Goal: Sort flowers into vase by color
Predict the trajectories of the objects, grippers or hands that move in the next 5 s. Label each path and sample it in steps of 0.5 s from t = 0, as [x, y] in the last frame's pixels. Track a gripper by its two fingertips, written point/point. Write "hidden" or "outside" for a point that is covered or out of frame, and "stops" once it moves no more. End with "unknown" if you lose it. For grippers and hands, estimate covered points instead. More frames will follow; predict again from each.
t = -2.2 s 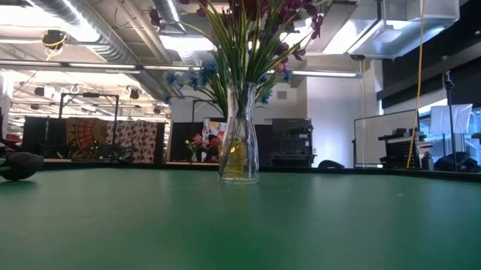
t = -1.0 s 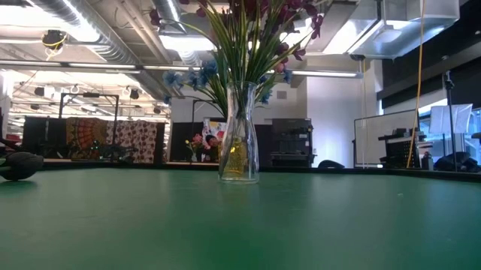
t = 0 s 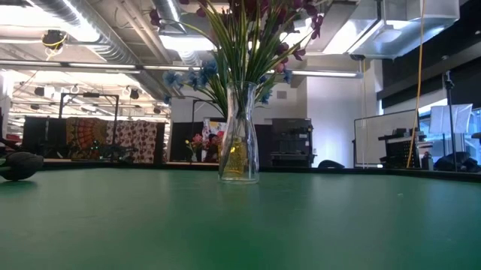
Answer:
black tulip with green stem: hidden hidden hidden hidden [245, 30] [244, 41] [242, 54] [240, 64] [240, 71] [240, 74] [240, 75]
robot's right gripper: outside outside outside outside outside outside outside [250, 30]/[250, 30] [249, 35]/[249, 36] [247, 37]/[248, 44] [245, 14]/[246, 26]

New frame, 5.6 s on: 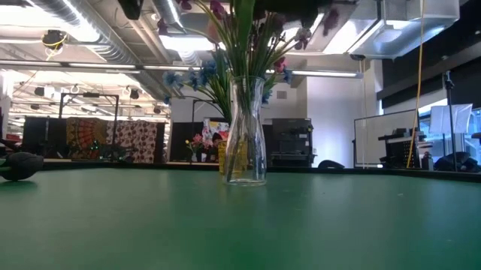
black tulip with green stem: [20, 166] [20, 166] [20, 166] [20, 166] [20, 166] [20, 166] [20, 166] [32, 166] [62, 124] [81, 61] hidden
robot's left gripper: outside outside [116, 45]/[120, 26] outside outside outside outside outside outside [79, 29]/[79, 28] outside
robot's right gripper: outside/[257, 5] outside outside outside outside outside outside outside outside outside outside

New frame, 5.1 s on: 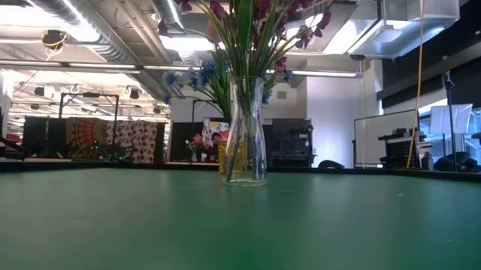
black tulip with green stem: hidden hidden hidden hidden hidden hidden hidden hidden hidden [254, 34] [252, 49]

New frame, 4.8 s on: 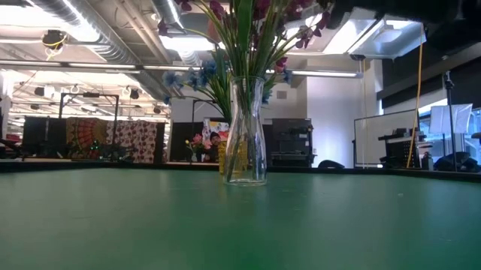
black tulip with green stem: [253, 45] [252, 56] [251, 67] [252, 76] [256, 75] stops
robot's left gripper: outside outside outside outside outside outside outside outside [176, 2]/outside [165, 19]/[165, 13] [162, 34]/[162, 29]
robot's right gripper: outside outside [267, 4]/[268, 13] [240, 9]/[244, 26] outside/[265, 20] [270, 5]/[270, 30] [285, 10]/[285, 34] outside/[307, 22] [347, 13]/[338, 36] [366, 17]/[356, 37] [391, 18]/[383, 31]

